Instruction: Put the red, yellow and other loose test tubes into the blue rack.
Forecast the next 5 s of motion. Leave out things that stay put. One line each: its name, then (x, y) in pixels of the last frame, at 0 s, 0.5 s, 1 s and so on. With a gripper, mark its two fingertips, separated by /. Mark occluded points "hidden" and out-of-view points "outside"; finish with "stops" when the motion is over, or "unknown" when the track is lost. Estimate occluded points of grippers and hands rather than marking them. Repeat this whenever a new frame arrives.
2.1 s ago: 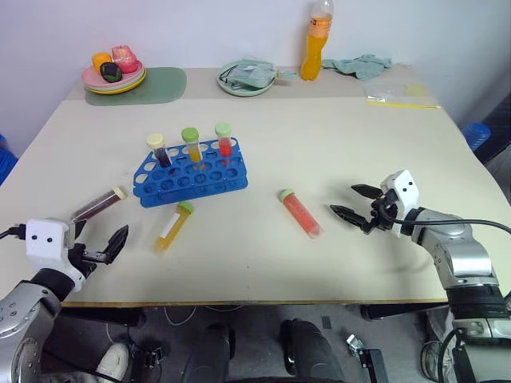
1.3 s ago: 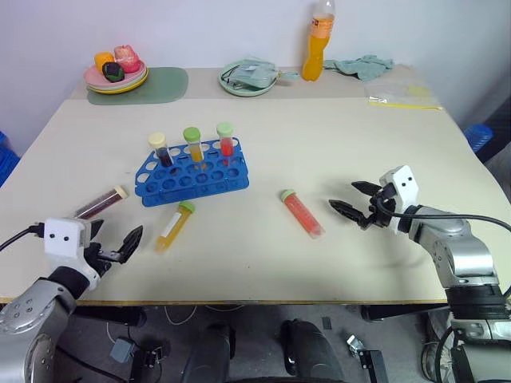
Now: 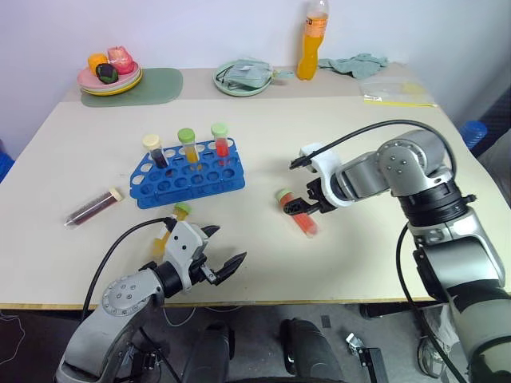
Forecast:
red test tube with light green cap: (296, 212) (287, 212) (247, 182) (227, 163) (217, 151) (219, 152) (219, 157) (220, 162) (222, 162) (226, 161) (229, 161)
yellow test tube with green cap: (171, 229) (169, 229) (168, 229) (166, 229) (165, 229) (165, 229) (163, 230) (161, 230) (156, 208) (148, 171) (150, 130)
left gripper: (220, 227)/(247, 252) (218, 223)/(246, 247) (192, 219)/(223, 239) (166, 217)/(200, 232) (152, 217)/(187, 228) (153, 221)/(187, 232) (152, 219)/(181, 232) (150, 217)/(176, 232) (147, 199)/(169, 211) (139, 170)/(158, 176) (143, 129)/(159, 128)
right gripper: (283, 210)/(308, 194) (275, 210)/(291, 201) (234, 179)/(249, 170) (215, 157)/(230, 150) (204, 145)/(220, 138) (211, 152)/(224, 142) (226, 189)/(236, 166) (241, 225)/(248, 189) (240, 234)/(247, 195) (236, 235)/(244, 196) (230, 228)/(241, 192)

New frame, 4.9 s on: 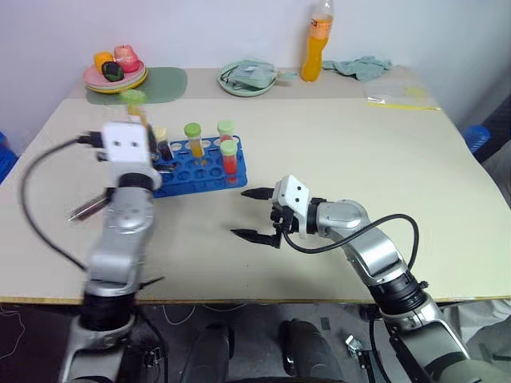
red test tube with light green cap: (230, 160) (226, 161) (226, 161) (228, 160) (221, 164) (213, 166) (216, 164) (212, 165) (222, 164) stops
yellow test tube with green cap: (141, 126) (188, 148) (192, 150) (196, 156) (188, 167) (180, 169) (182, 168) (179, 168) (189, 166) stops
dark test tube with cream cap: (97, 203) (94, 206) (94, 206) (96, 204) (92, 206) (86, 210) (88, 207) (74, 212) (110, 158) (130, 148) (141, 152)
blue test tube rack: (192, 168) (188, 168) (188, 168) (190, 168) (184, 170) (176, 172) (179, 170) (176, 172) (184, 169) stops
left gripper: (134, 125)/(149, 124) (180, 145)/(196, 144) (184, 149)/(200, 148) (189, 156)/(205, 155) (106, 132)/(141, 132) (61, 154)/(105, 168) (73, 198)/(97, 219) (73, 205)/(86, 215) (101, 151)/(121, 150) (119, 142)/(139, 137) (131, 146)/(149, 141)
right gripper: (230, 230)/(240, 193) (232, 221)/(244, 186) (232, 219)/(246, 185) (231, 219)/(244, 185) (231, 219)/(245, 184) (229, 218)/(243, 184) (240, 227)/(249, 188) (243, 229)/(252, 191) (245, 226)/(256, 190) stops

